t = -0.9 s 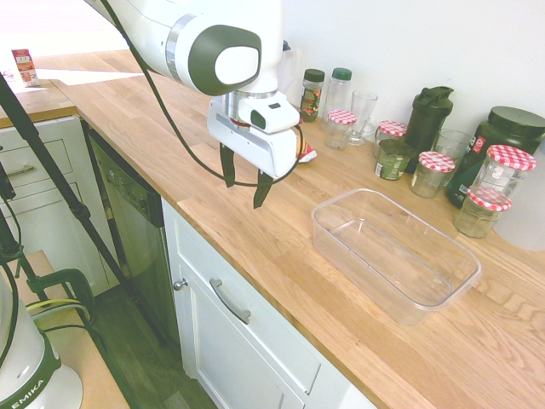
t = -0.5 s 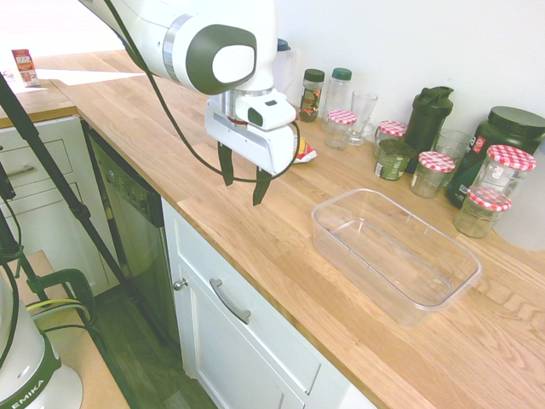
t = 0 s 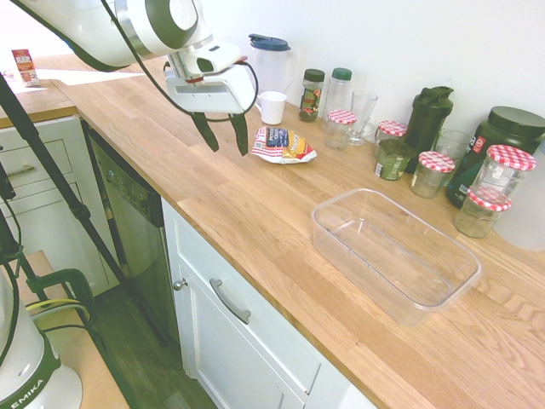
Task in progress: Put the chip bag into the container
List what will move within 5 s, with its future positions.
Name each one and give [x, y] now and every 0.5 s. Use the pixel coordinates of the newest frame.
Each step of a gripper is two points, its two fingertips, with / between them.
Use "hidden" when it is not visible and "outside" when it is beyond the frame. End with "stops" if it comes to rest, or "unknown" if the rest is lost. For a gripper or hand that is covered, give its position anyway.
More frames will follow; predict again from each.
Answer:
chip bag: [284, 146] [284, 146] [284, 146] [283, 146] [283, 145] [283, 145] [291, 143] [312, 140] [333, 136] [351, 151] [367, 185]
robot gripper: [215, 151]/[244, 155] [239, 140]/[265, 136] [251, 141]/[278, 137] [258, 142]/[284, 141] [256, 144]/[278, 146] [255, 146]/[273, 151] [262, 145]/[277, 152] [283, 140]/[298, 148] [304, 136]/[318, 144] [323, 149]/[336, 158] [341, 183]/[352, 193]

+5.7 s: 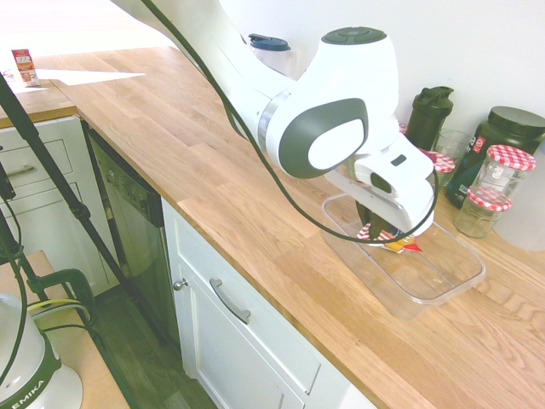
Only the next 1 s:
robot gripper: [365, 228]/[373, 239] [366, 217]/[380, 232] [366, 207]/[386, 225]

